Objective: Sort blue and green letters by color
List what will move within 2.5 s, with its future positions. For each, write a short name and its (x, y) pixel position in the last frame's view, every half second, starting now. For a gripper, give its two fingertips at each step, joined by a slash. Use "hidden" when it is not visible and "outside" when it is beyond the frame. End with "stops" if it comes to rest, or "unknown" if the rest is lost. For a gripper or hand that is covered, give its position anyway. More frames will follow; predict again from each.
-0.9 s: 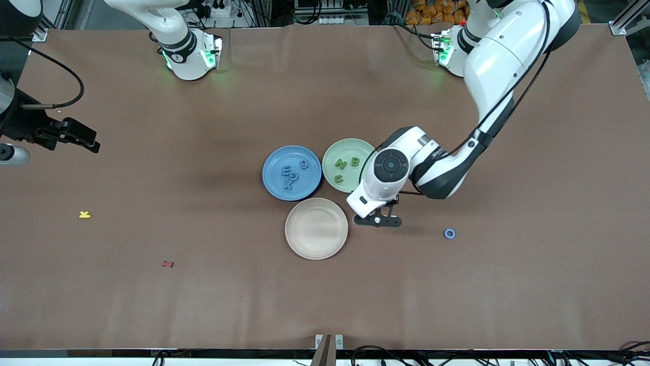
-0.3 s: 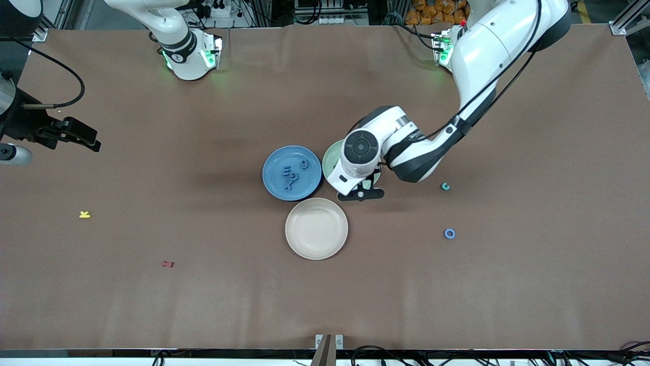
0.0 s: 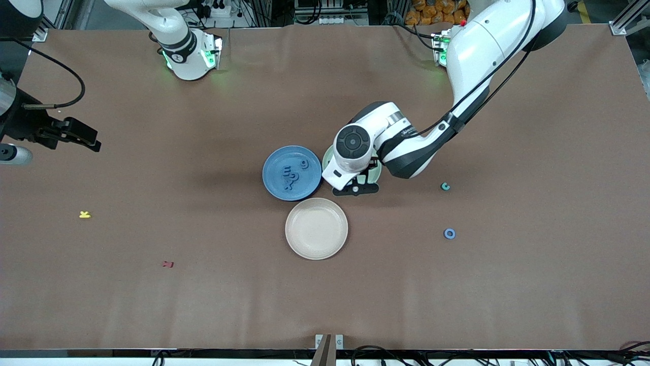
robot's left gripper: (345, 170)/(360, 168) (341, 177)/(371, 173) (405, 190)/(440, 180) (489, 171)/(531, 166) (535, 160)/(579, 160) (532, 158)/(577, 158)

